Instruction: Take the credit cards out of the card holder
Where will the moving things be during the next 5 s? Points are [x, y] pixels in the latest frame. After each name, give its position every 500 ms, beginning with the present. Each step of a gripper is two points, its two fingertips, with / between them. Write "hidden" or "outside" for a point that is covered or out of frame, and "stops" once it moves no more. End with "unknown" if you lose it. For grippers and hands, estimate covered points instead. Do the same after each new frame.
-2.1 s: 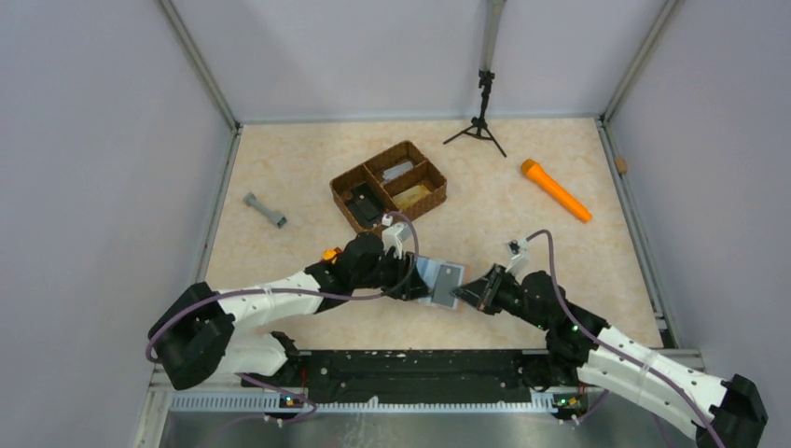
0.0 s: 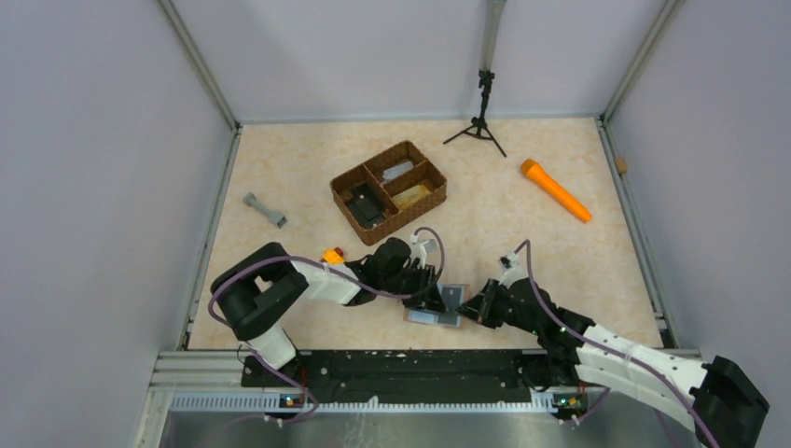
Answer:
brown card holder with blue sleeves: [435, 304] [436, 304] [439, 306] [438, 305] [437, 304] [436, 304] [442, 293] [444, 295] [446, 297] [445, 287] [442, 272]
robot's left gripper: [445, 314]/[449, 314] [441, 316]/[447, 316] [447, 319]/[448, 319] [445, 320]/[445, 320] [438, 314]/[445, 314] [414, 299]/[427, 301] [380, 297]/[404, 299] [385, 304]/[405, 304] [396, 293]/[411, 295] [392, 284]/[416, 289] [403, 293]/[420, 293]
robot's right gripper: [456, 309]/[456, 309] [456, 310]/[456, 310] [453, 309]/[458, 311] [458, 309]/[462, 311] [461, 314]/[461, 314] [460, 311]/[460, 311] [464, 300]/[464, 300] [465, 302]/[465, 302] [462, 306]/[469, 309] [462, 297]/[462, 297] [462, 277]/[462, 277]

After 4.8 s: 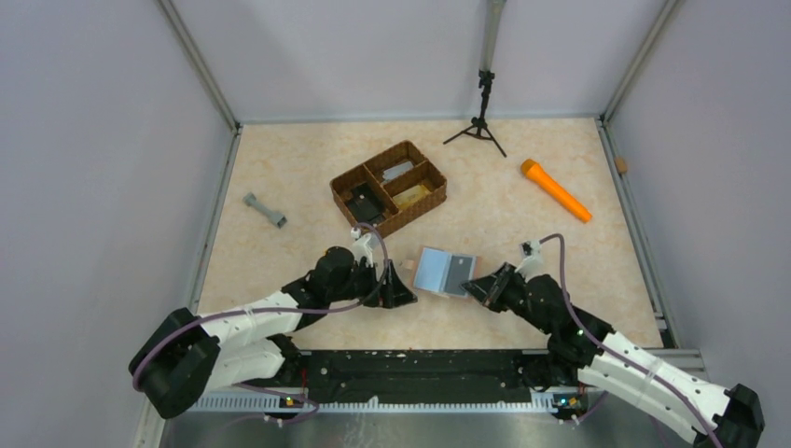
robot's left gripper: [396, 296]/[417, 298] [413, 284]/[425, 285] [424, 285]/[424, 285] [424, 284]/[424, 284] [425, 283]/[425, 283] [426, 285]/[426, 285] [431, 289]/[432, 289] stops
robot's right gripper: [463, 284]/[463, 284] [456, 279]/[457, 279] [443, 286]/[449, 287] [449, 284]/[454, 285] stops

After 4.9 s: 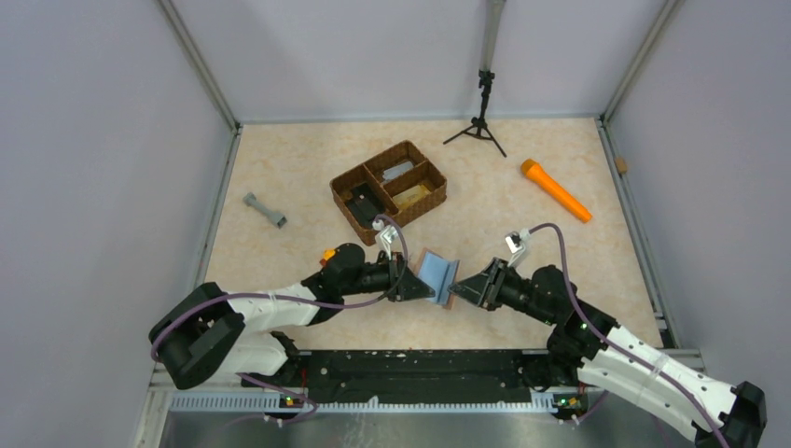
robot's right gripper: [449, 287]/[452, 287] [450, 287]/[450, 287] [448, 286]/[450, 286] [446, 287]/[453, 288] [443, 290]/[453, 290] [446, 293]/[457, 294] [459, 297]/[466, 297] [468, 290]/[471, 291] [469, 290]/[470, 290] [466, 290]/[466, 290] [461, 289]/[461, 289]

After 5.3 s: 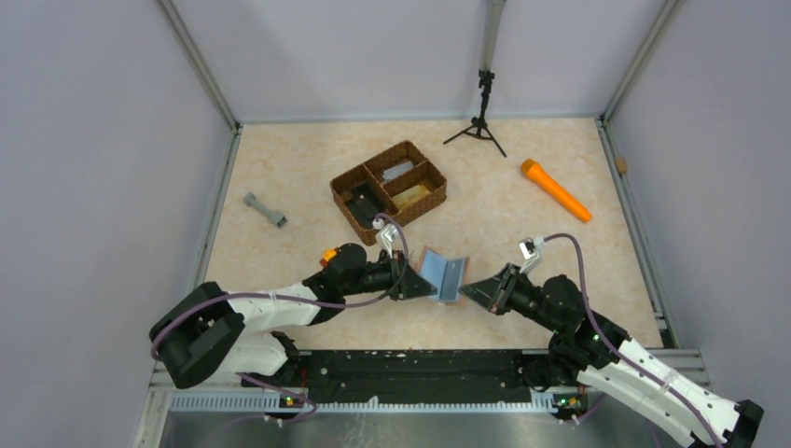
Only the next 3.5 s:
brown card holder with blue sleeves: [441, 275] [441, 275] [445, 277] [450, 280] [453, 281] [454, 284] [453, 288] [450, 290]
robot's left gripper: [437, 291]/[437, 291] [441, 290]/[441, 290] [442, 292]/[442, 292] [443, 295]/[443, 295] [443, 294]/[443, 294] [443, 290]/[450, 294] [445, 295]/[455, 300] [445, 299]/[456, 303]

